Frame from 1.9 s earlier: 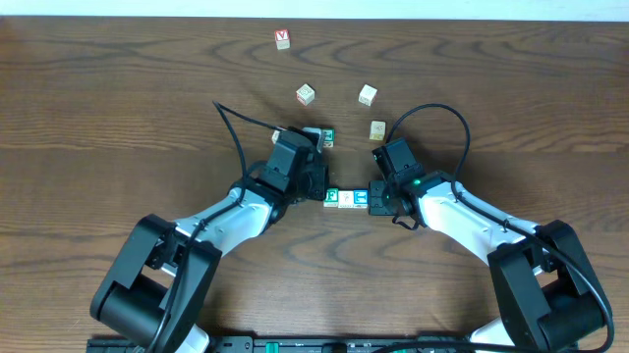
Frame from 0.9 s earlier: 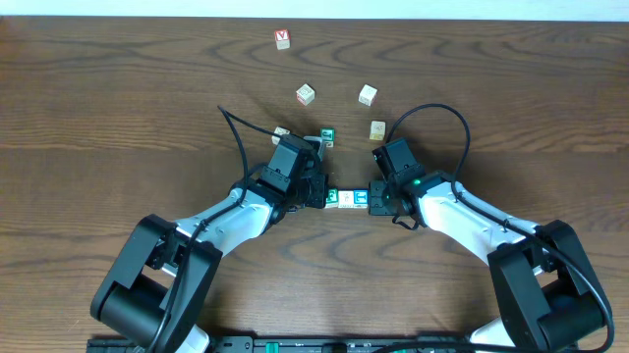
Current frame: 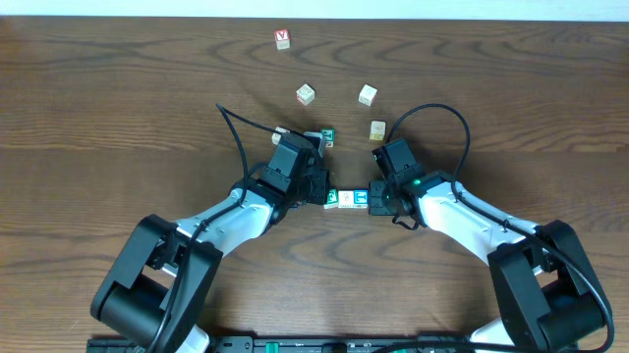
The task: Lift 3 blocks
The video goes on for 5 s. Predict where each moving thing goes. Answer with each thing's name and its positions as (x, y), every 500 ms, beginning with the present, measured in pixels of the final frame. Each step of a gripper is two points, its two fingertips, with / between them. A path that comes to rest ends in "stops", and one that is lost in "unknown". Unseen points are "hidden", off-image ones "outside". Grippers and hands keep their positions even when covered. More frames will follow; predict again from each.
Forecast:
robot's left gripper: (326, 177)/(327, 178) (329, 182)/(331, 182) (330, 187)/(331, 187) (308, 178)/(309, 178) (301, 218)/(302, 218) (326, 231)/(327, 231) (325, 221)/(326, 221) (326, 215)/(328, 215) (327, 213)/(328, 213) (328, 211)/(330, 211) (325, 215)/(327, 215)

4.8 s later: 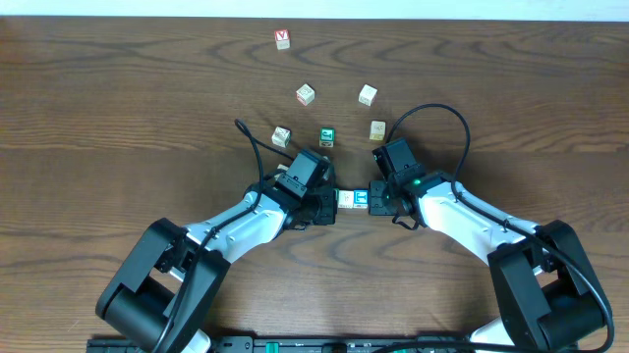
robot's left gripper: (329, 210)/(330, 210) (320, 223)/(322, 223) (310, 220)/(312, 220) (294, 191)/(295, 191) (308, 189)/(310, 189) (317, 193)/(318, 193) (312, 195)/(314, 194) (316, 195)/(318, 194) (322, 195)/(323, 194) stops
robot's right gripper: (383, 200)/(383, 200) (377, 201)/(377, 201) (366, 204)/(366, 204) (366, 204)/(366, 204) (364, 203)/(364, 203) (364, 203)/(364, 203) (362, 204)/(362, 204) (363, 204)/(363, 204) (366, 200)/(366, 200) stops

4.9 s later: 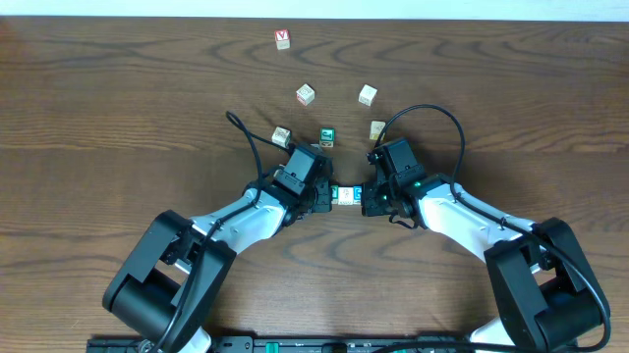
green letter block: (331, 194) (331, 194) (331, 195) (332, 196) (333, 202) (334, 202) (334, 201) (334, 202) (337, 204) (338, 207) (339, 210)
white picture block: (346, 196) (346, 196) (346, 196) (346, 196) (347, 198) (348, 198) (348, 197) (349, 198) (352, 203) (353, 205) (354, 209)
blue letter block: (361, 195) (361, 195) (361, 194) (361, 194) (360, 195) (360, 195) (362, 194) (363, 195) (367, 201) (368, 203) (369, 206)
robot's left gripper: (323, 194)/(324, 194) (323, 194)/(325, 194) (324, 195)/(325, 195) (324, 196)/(325, 196) (324, 205)/(325, 205) (325, 202)/(326, 202) (326, 201)/(328, 201) (326, 202)/(327, 202) (330, 205)/(331, 205) (331, 208)/(332, 208) (333, 213)/(334, 213)
robot's right gripper: (366, 199)/(366, 199) (365, 197)/(365, 197) (365, 198)/(365, 198) (365, 197)/(365, 197) (365, 197)/(365, 197) (366, 197)/(366, 197) (367, 197)/(367, 197) (367, 197)/(367, 197) (371, 203)/(371, 203) (372, 206)/(372, 206) (375, 210)/(375, 210)

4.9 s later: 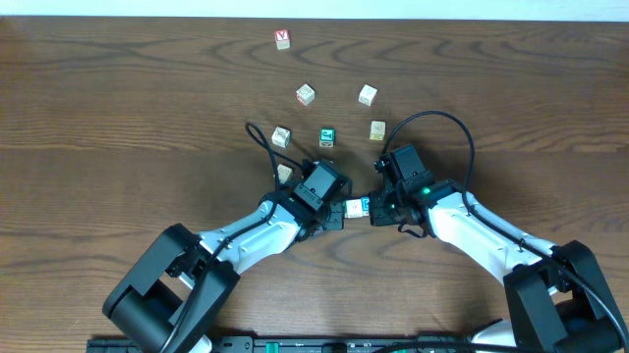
white picture block: (354, 209) (355, 211) (356, 211) (357, 212) (355, 209) (354, 206) (356, 204) (357, 203) (357, 201) stops

